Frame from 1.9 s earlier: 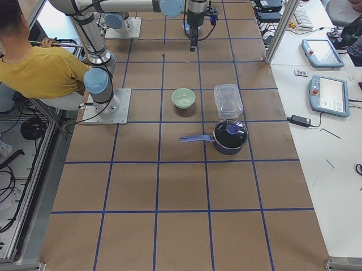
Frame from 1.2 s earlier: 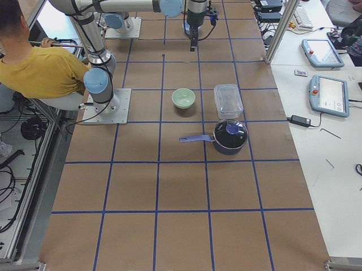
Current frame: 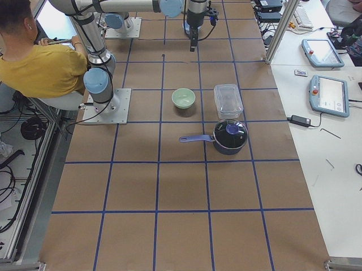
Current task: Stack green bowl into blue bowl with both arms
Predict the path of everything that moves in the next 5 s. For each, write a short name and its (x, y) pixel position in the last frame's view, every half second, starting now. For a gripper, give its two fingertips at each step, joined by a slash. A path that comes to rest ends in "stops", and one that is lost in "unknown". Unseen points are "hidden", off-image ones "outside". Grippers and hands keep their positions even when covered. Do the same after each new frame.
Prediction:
blue bowl: (192, 28) (192, 28) (192, 28) (192, 28) (192, 28) hidden hidden hidden hidden hidden (200, 30)
robot's left gripper: outside outside outside outside outside outside outside/(194, 3) (191, 13)/(191, 19) (189, 20)/(190, 24) (192, 21)/(192, 22) (198, 31)/(198, 31)
robot's right gripper: (192, 40)/(192, 51) (191, 40)/(192, 51) (191, 41)/(192, 51) (192, 41)/(192, 52) (191, 41)/(192, 52) (191, 42)/(192, 52) (191, 51)/(191, 62) (195, 70)/(195, 81) (188, 80)/(188, 91) (186, 86)/(186, 96) (186, 88)/(187, 97)

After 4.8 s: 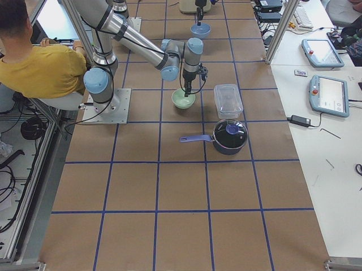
green bowl: (183, 98) (188, 95) (192, 93) (196, 86) (199, 72) (200, 57) (198, 52) (195, 50) (195, 52) stops
blue bowl: (200, 30) hidden hidden hidden (193, 56) stops
robot's left gripper: (198, 25)/(198, 25) (194, 42)/(194, 42) (190, 48)/(191, 49) (196, 41)/(198, 44) (203, 6)/(203, 12) outside stops
robot's right gripper: (186, 87)/(186, 97) (186, 92)/(186, 95) (190, 90)/(190, 91) (197, 78)/(197, 78) (198, 66)/(198, 67) (203, 51)/(203, 51) (199, 44)/(199, 45) (196, 45)/(196, 45) (197, 44)/(197, 46) (203, 38)/(201, 45) (211, 37)/(211, 46)

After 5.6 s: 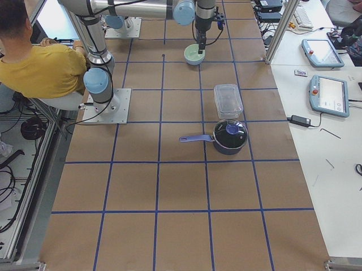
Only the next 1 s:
robot's right gripper: (199, 42)/(200, 54) (189, 45)/(189, 56) (188, 43)/(188, 54)

